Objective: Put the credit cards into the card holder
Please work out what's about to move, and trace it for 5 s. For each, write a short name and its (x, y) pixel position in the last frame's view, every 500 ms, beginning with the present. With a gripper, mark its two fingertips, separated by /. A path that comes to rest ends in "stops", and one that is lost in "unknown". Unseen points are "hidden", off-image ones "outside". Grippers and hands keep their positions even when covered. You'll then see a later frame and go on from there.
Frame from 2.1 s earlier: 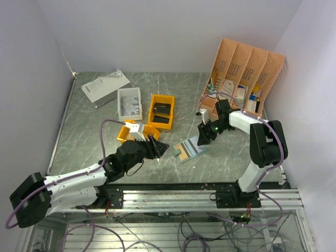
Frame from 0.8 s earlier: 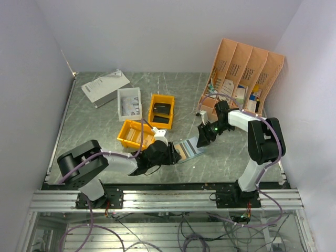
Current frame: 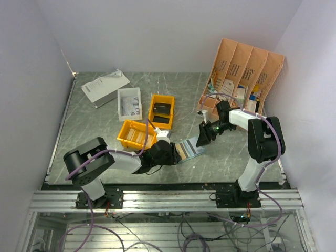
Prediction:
robot's left gripper: (176, 158)/(181, 158) (176, 157)/(182, 158) (178, 157)/(183, 157) (178, 157)/(184, 157) (178, 157)/(184, 157) (178, 157)/(182, 158) (176, 157)/(179, 157) (173, 152)/(177, 152) (172, 147)/(179, 150) (174, 148)/(179, 152) (174, 150)/(180, 154)
robot's right gripper: (196, 146)/(198, 143) (197, 145)/(200, 143) (196, 145)/(198, 144) (195, 145)/(196, 144) (193, 144)/(194, 143) (190, 147)/(190, 146) (186, 150)/(186, 149) (187, 145)/(187, 144) (188, 148)/(188, 147) stops

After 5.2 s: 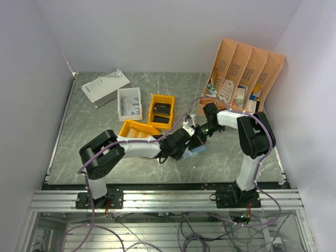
robot's left gripper: (175, 151)/(180, 155) (176, 151)/(176, 151) (173, 153)/(173, 153) (168, 153)/(171, 154) (154, 139)/(166, 140) (125, 102)/(135, 98) (124, 99)/(130, 98) (127, 107)/(132, 106) (126, 109)/(135, 108) (127, 109)/(136, 107) (129, 107)/(138, 103)
robot's right gripper: (188, 149)/(189, 149) (188, 150)/(188, 149) (187, 150)/(188, 150) (187, 150)/(187, 150) (187, 150)/(187, 149) (189, 144)/(190, 143) stops

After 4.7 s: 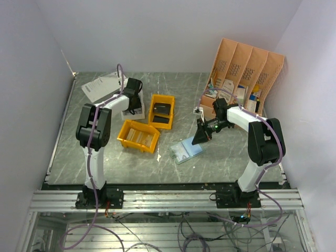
white plastic bin: (132, 103) (133, 103) (134, 102) (133, 102) (131, 102) (123, 108) (111, 113) stops
silver credit card with black stripe: hidden hidden hidden hidden (132, 104) (123, 110) (111, 115) stops
robot's left gripper: (128, 109)/(137, 107) (129, 107)/(139, 102) (131, 107)/(139, 102) (130, 108)/(136, 106) (125, 110)/(125, 110) (112, 118)/(112, 118) (101, 123)/(102, 123) (107, 114)/(111, 114) (108, 115)/(114, 113) (107, 113)/(118, 110) (109, 116)/(116, 114)

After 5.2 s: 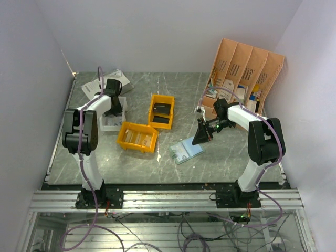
silver credit card with black stripe: (113, 117) hidden hidden hidden hidden hidden hidden hidden hidden (111, 112) (132, 111)
robot's left gripper: (109, 116)/(117, 114) (112, 119)/(119, 117) (111, 118)/(120, 116) (113, 120)/(120, 119) (112, 119)/(119, 119) (110, 119)/(116, 119) (108, 119)/(110, 119) (105, 117)/(106, 117) (106, 118)/(106, 118) (104, 107)/(104, 107) (117, 91)/(117, 91)

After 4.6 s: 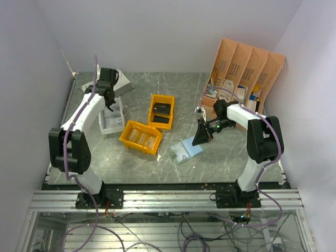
silver credit card with black stripe: (109, 111) (140, 111) (169, 112) (179, 117) (183, 119) (186, 122) (189, 133) (191, 143) (191, 148) stops
robot's left gripper: (104, 103)/(104, 103) (130, 93)/(130, 93) (166, 108)/(166, 108) (173, 113)/(173, 113) (177, 116)/(177, 116) (181, 118)/(181, 118) (166, 117)/(170, 119) (177, 156)/(183, 159) (174, 163)/(182, 165) (172, 162)/(182, 163) (169, 161)/(179, 161)
robot's right gripper: (192, 144)/(192, 143) (193, 136)/(193, 128) (190, 120)/(187, 112) (190, 117)/(188, 111) (186, 114)/(185, 111) (185, 116)/(185, 115) (190, 125)/(190, 124) (190, 140)/(190, 140) stops

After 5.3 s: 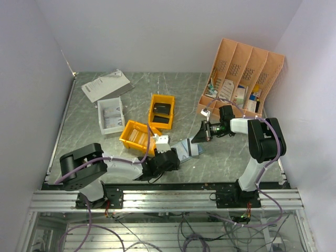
robot's left gripper: (170, 160)/(179, 160) (170, 159)/(180, 159) (172, 157)/(179, 156) (173, 156)/(180, 155) (173, 155)/(180, 155) (174, 155)/(180, 155) (174, 155)/(180, 155) stops

